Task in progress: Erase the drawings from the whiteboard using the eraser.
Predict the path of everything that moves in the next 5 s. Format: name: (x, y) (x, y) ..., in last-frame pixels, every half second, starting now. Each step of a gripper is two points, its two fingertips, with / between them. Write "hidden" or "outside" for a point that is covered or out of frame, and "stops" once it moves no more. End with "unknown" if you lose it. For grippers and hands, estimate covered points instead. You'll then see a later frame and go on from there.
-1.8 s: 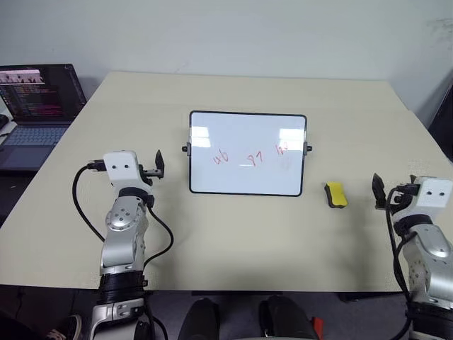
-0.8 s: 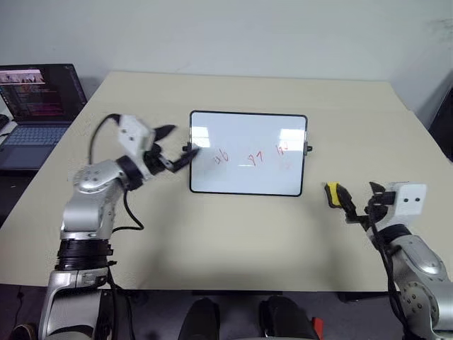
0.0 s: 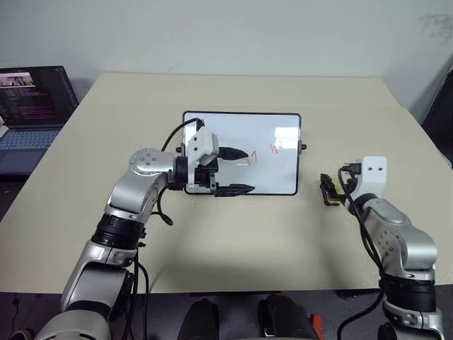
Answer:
yellow and black eraser: (331, 193) (331, 193) (331, 193) (332, 193) (331, 191) (287, 172) (222, 154) (218, 158) (216, 153) (216, 159) (215, 165)
left gripper: (256, 188)/(248, 155) (256, 188)/(250, 156) (256, 188)/(251, 157) (256, 188)/(251, 157) (245, 193)/(235, 164) (200, 189)/(180, 165) (191, 188)/(171, 165) (193, 191)/(174, 168) (195, 193)/(176, 170) stops
right gripper: (321, 174)/(350, 171) (318, 178)/(346, 176) (317, 183)/(342, 181) (321, 185)/(338, 183) (320, 185)/(337, 181) (273, 169)/(290, 164) (212, 158)/(224, 144) (208, 162)/(219, 149) (207, 157)/(218, 144) (207, 164)/(217, 150) (206, 170)/(217, 157)

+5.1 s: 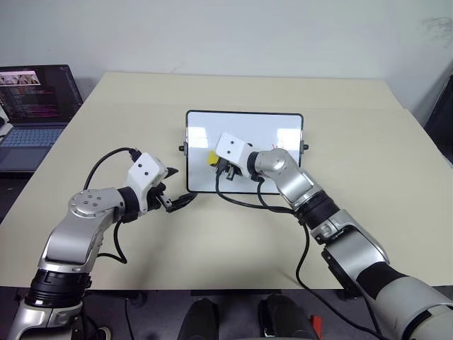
yellow and black eraser: (219, 159) (222, 170) (224, 161) (229, 147) (227, 163) (260, 147) (259, 164) (255, 166) (247, 166) (253, 158) (268, 142)
left gripper: (198, 193)/(178, 171) (201, 193)/(183, 171) (202, 194)/(183, 171) (203, 195)/(184, 171) (205, 195)/(187, 171) (217, 185)/(199, 161) (217, 188)/(201, 164) (218, 191)/(202, 168) (219, 195)/(204, 170) stops
right gripper: (210, 164)/(220, 151) (213, 176)/(223, 161) (216, 166)/(226, 153) (221, 151)/(231, 138) (219, 168)/(229, 154) (244, 147)/(260, 137) (246, 164)/(261, 155) (245, 168)/(258, 158) (238, 168)/(250, 157) (244, 161)/(256, 149) (258, 144)/(270, 133)

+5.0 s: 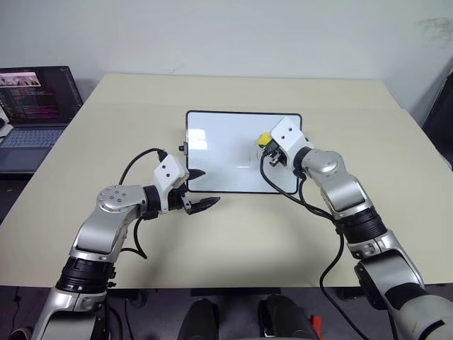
yellow and black eraser: (268, 142) (258, 162) (261, 152) (259, 147) (254, 158) (249, 168) (279, 171) (292, 162) (281, 140) (283, 141) (285, 142)
left gripper: (220, 198)/(206, 172) (221, 198)/(206, 173) (221, 198)/(206, 173) (221, 199)/(207, 174) (221, 199)/(207, 174) (222, 199)/(208, 174) (232, 192)/(217, 166) (244, 180)/(229, 154) (248, 181)/(233, 156) stops
right gripper: (258, 144)/(270, 133) (249, 166)/(261, 154) (252, 155)/(264, 143) (250, 150)/(262, 138) (246, 161)/(257, 149) (241, 172)/(252, 159) (264, 170)/(280, 161) (280, 162)/(296, 154) (271, 141)/(285, 132) (273, 142)/(286, 132) (275, 144)/(288, 133)

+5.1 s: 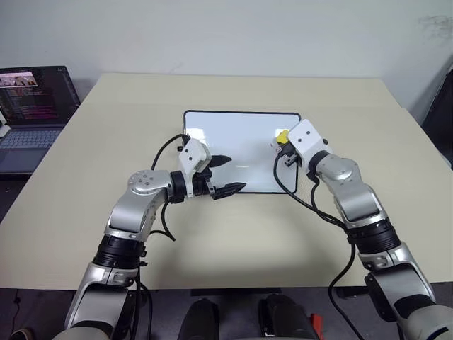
yellow and black eraser: (285, 140) (282, 140) (275, 150) (268, 157) (275, 158) (285, 146) (286, 142) (271, 168) (281, 157) (295, 170) (324, 176)
left gripper: (246, 183)/(232, 159) (247, 184)/(232, 159) (247, 184)/(232, 159) (247, 184)/(232, 159) (247, 184)/(233, 159) (248, 184)/(233, 159) (248, 185)/(233, 160) (248, 185)/(233, 161) (248, 186)/(233, 161) (252, 188)/(239, 162) (268, 196)/(259, 166)
right gripper: (276, 142)/(289, 131) (273, 141)/(285, 130) (265, 152)/(278, 141) (258, 159)/(272, 147) (265, 160)/(278, 149) (276, 148)/(289, 136) (276, 144)/(289, 133) (261, 172)/(273, 160) (272, 159)/(285, 148) (284, 171)/(298, 162) (312, 172)/(329, 167)

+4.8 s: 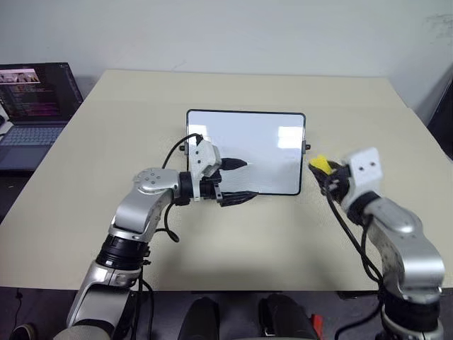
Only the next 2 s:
yellow and black eraser: (321, 169) (327, 188) (331, 194) stops
left gripper: (259, 193)/(248, 164) (282, 200)/(275, 168) (280, 207)/(275, 176) (225, 187)/(200, 170) (173, 181)/(138, 178)
right gripper: (309, 165)/(326, 160) (317, 182)/(334, 178) (316, 183)/(341, 180) (314, 187)/(347, 181) (332, 208)/(365, 206)

